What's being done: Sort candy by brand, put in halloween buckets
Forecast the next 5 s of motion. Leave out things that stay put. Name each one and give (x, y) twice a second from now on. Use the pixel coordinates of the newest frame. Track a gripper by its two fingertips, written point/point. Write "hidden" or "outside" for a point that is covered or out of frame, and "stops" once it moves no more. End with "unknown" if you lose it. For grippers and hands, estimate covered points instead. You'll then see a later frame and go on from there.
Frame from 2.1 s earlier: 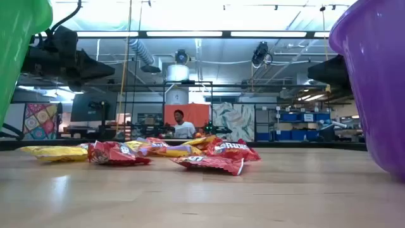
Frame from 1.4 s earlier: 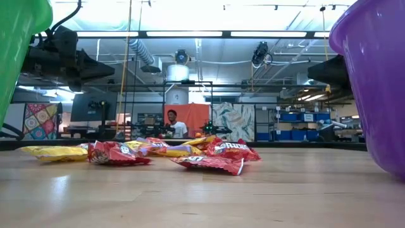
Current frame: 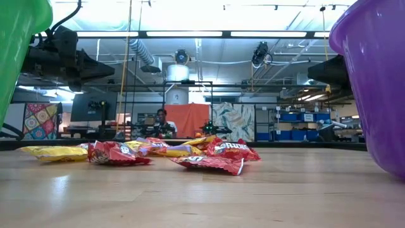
robot's left gripper: (114, 73)/(114, 72) (114, 73)/(114, 72) (114, 73)/(114, 72) (114, 73)/(114, 72) (114, 73)/(114, 72) (114, 73)/(114, 72) (114, 73)/(114, 72) (114, 73)/(114, 72) (114, 61)/(115, 60) (114, 66)/(114, 65) (113, 78)/(114, 78)
robot's right gripper: (307, 71)/(307, 76) (307, 71)/(307, 76) (307, 71)/(307, 76) (307, 71)/(307, 76) (307, 71)/(307, 76) (307, 69)/(307, 74) (307, 56)/(308, 62) (312, 19)/(310, 27) (248, 5)/(248, 12) (190, 26)/(193, 31) (172, 59)/(174, 64)

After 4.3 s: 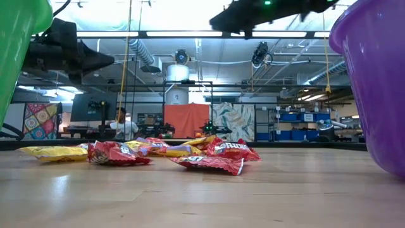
robot's left gripper: (114, 63)/(115, 61) (113, 79)/(114, 78) stops
robot's right gripper: (205, 25)/(208, 29) (172, 37)/(175, 43) (188, 101)/(192, 102) (193, 113)/(196, 114) (194, 127)/(197, 127) (196, 143)/(200, 141) (199, 142)/(202, 141) (196, 137)/(196, 137) (191, 126)/(194, 124) (205, 141)/(211, 140) (200, 143)/(207, 142)

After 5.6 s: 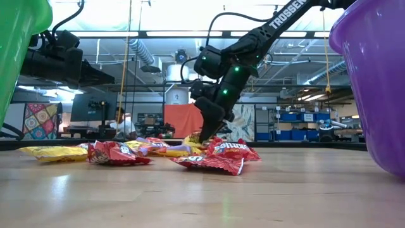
yellow candy packet: (197, 141) (186, 109) (237, 55) (249, 4) hidden hidden hidden hidden hidden hidden hidden
robot's left gripper: (113, 81)/(114, 81) (113, 82)/(114, 81) (113, 82)/(114, 81) (113, 83)/(114, 82) (113, 84)/(114, 82) (113, 84)/(114, 82) (113, 84)/(114, 83) (113, 87)/(114, 85) (135, 84)/(137, 84) (148, 116)/(153, 118) (147, 130)/(158, 132)
robot's right gripper: (201, 141)/(202, 141) (190, 109)/(191, 110) (244, 46)/(245, 47) outside outside outside outside (280, 22)/(284, 26) (241, 0)/(246, 0) outside outside

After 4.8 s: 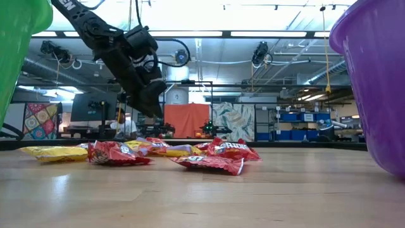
red candy packet: (154, 143) (154, 143) (154, 143) (155, 142) (164, 119) (144, 71) (99, 36) hidden hidden hidden hidden
robot's left gripper: (152, 119)/(161, 119) (142, 143)/(153, 145) (142, 149)/(153, 148) (152, 146)/(156, 145) (162, 123)/(164, 122) (140, 73)/(141, 70) (109, 33)/(108, 27) (58, 11)/(55, 3) outside outside outside
robot's right gripper: outside outside outside outside outside (271, 10)/(274, 9) (270, 12)/(274, 11) (270, 12)/(273, 12) (269, 12)/(273, 12) (269, 12)/(273, 12) (269, 9)/(272, 9)

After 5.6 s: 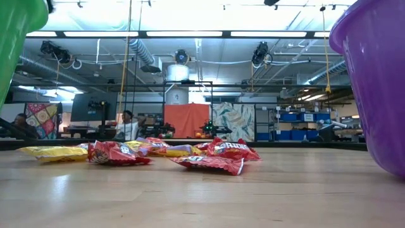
yellow and purple candy packet: (178, 151) (178, 151) (178, 151) (178, 151) (178, 151) (178, 151) (178, 151) (178, 151) (181, 151) (183, 137) (211, 92)
robot's left gripper: outside (135, 46)/(139, 42) (134, 67)/(138, 65) (136, 66)/(138, 63) (140, 60)/(141, 60) (139, 62)/(140, 61) (139, 62)/(141, 61) (139, 62)/(140, 62) (143, 58)/(145, 57) stops
robot's right gripper: (263, 4)/(267, 6) outside/(241, 2) (212, 39)/(213, 42) (191, 93)/(192, 96) (177, 82)/(178, 89) (188, 138)/(190, 140) (184, 132)/(185, 137) (180, 137)/(183, 143) (184, 151)/(187, 155) (183, 131)/(183, 131) (211, 86)/(211, 86)

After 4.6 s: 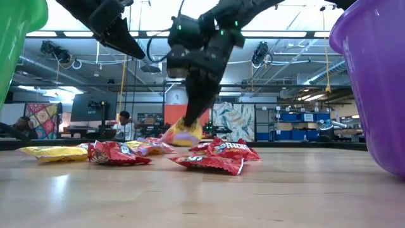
yellow and purple candy packet: (183, 133) (218, 82) hidden (330, 28) hidden hidden hidden hidden hidden hidden hidden
robot's left gripper: (143, 58)/(144, 57) (142, 59)/(143, 58) (142, 59)/(144, 58) (142, 58)/(144, 58) (142, 58)/(143, 58) (142, 58)/(143, 58) (144, 65)/(146, 66) (157, 98)/(161, 96) (161, 137)/(165, 137) (152, 143)/(157, 139) (150, 148)/(155, 142)
robot's right gripper: (188, 123)/(188, 124) (223, 74)/(223, 74) outside (366, 15)/(366, 15) outside outside (273, 17)/(276, 23) (252, 10)/(256, 13) outside outside outside

